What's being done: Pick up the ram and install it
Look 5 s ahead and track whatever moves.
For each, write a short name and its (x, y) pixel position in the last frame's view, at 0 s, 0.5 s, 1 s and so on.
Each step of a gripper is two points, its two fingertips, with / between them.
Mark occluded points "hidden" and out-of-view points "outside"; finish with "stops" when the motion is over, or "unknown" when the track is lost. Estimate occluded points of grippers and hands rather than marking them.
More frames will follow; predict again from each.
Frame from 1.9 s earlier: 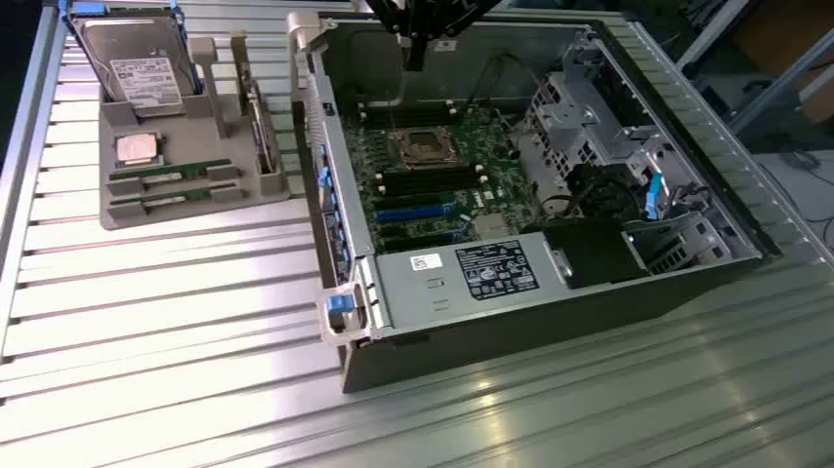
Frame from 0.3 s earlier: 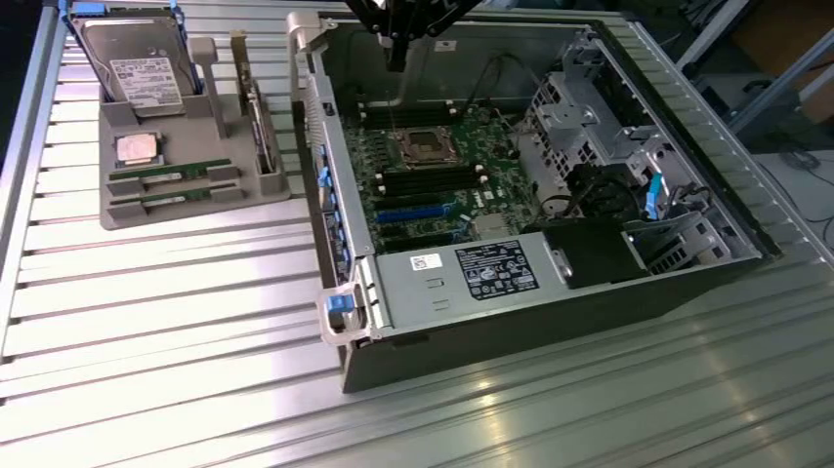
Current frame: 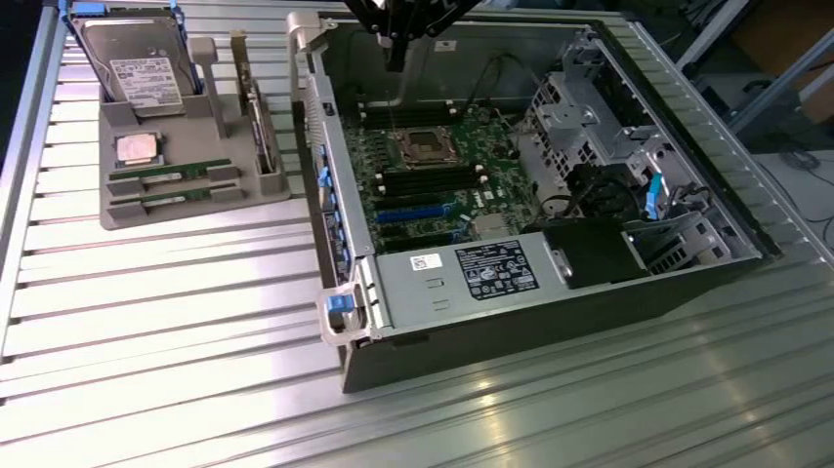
black robot gripper: (391, 70)/(399, 70) (390, 70)/(398, 70) (389, 70)/(397, 70) (388, 70)/(396, 70) (384, 70)/(391, 70) (379, 70)/(387, 70) (377, 70)/(385, 70) stops

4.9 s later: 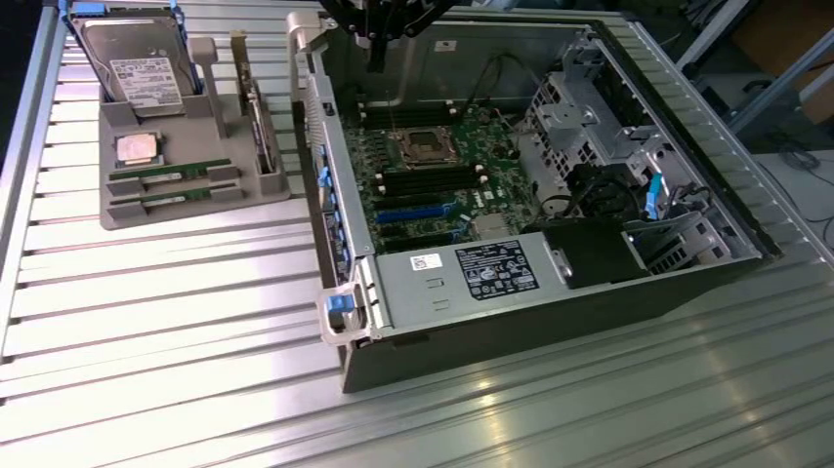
black robot gripper: (371, 70)/(379, 70) (370, 70)/(378, 70) (369, 70)/(377, 70) (368, 70)/(375, 70) (366, 70)/(374, 70) (365, 70)/(373, 70) (363, 71)/(371, 71) (361, 72)/(369, 72) (355, 72)/(363, 72) (351, 72)/(359, 72) (348, 72)/(356, 72)

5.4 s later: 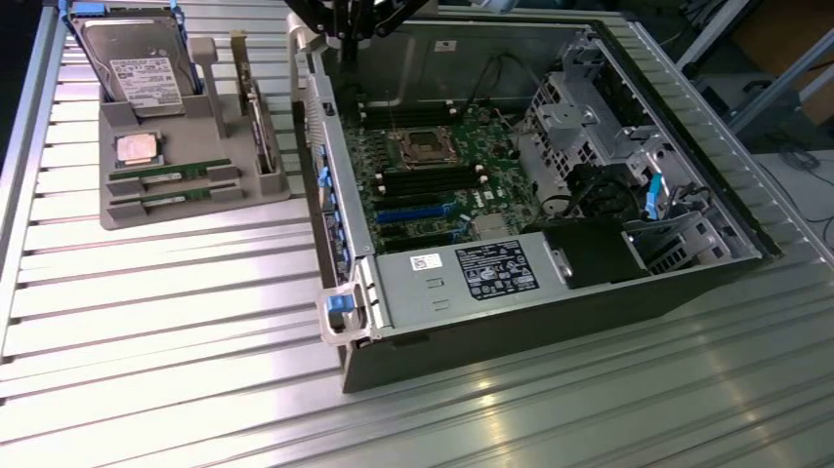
black robot gripper: (345, 72)/(353, 72) (343, 72)/(350, 72) (340, 72)/(348, 72) (337, 72)/(345, 72) (335, 72)/(342, 72) (333, 72)/(340, 72) (330, 72)/(338, 72) (326, 72)/(334, 72) (322, 72)/(329, 72) stops

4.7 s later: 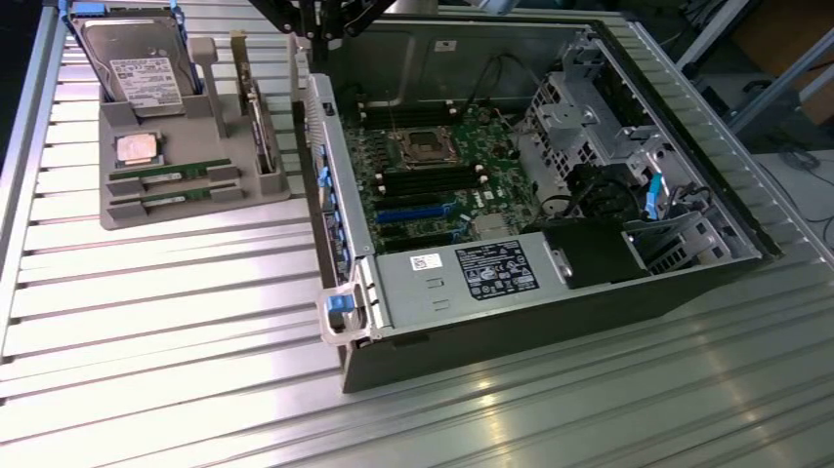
black robot gripper: (317, 72)/(325, 72) (314, 72)/(322, 72) (308, 73)/(315, 73) (304, 73)/(311, 73) (299, 73)/(307, 73) (294, 73)/(302, 73) (292, 73)/(300, 73) (285, 73)/(293, 73) (278, 73)/(286, 73) (272, 74)/(280, 74) (267, 74)/(275, 74)

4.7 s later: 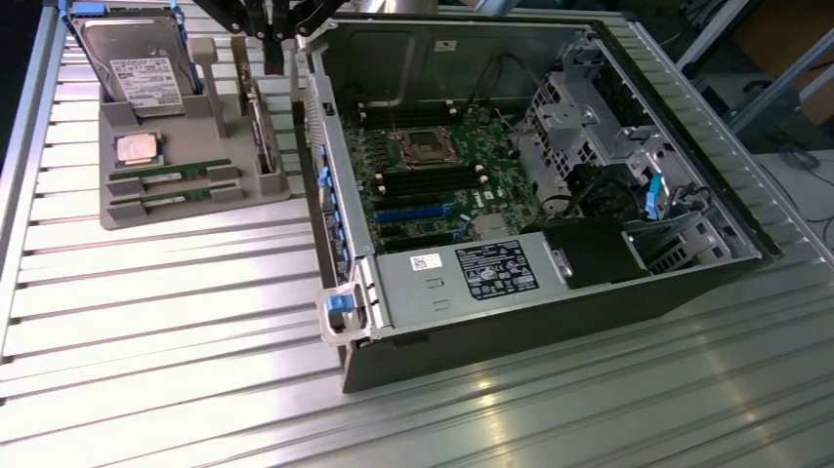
black robot gripper: (270, 74)/(278, 74) (266, 74)/(274, 74) (262, 74)/(270, 74) (258, 74)/(266, 74) (255, 74)/(263, 74) (252, 74)/(260, 74) (249, 74)/(257, 74) (244, 74)/(252, 74) stops

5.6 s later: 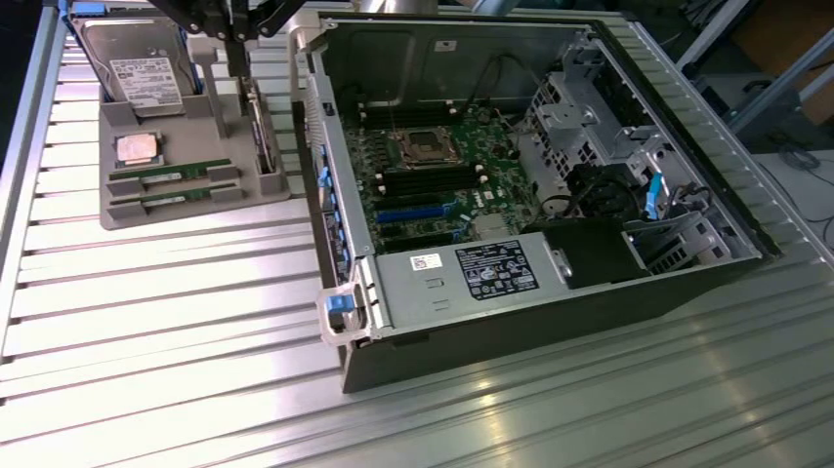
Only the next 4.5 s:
black robot gripper: (236, 75)/(244, 75) (229, 75)/(237, 75) (219, 75)/(227, 75) (206, 76)/(214, 76) (194, 76)/(202, 76) (182, 77)/(190, 77) (170, 77)/(178, 77) stops

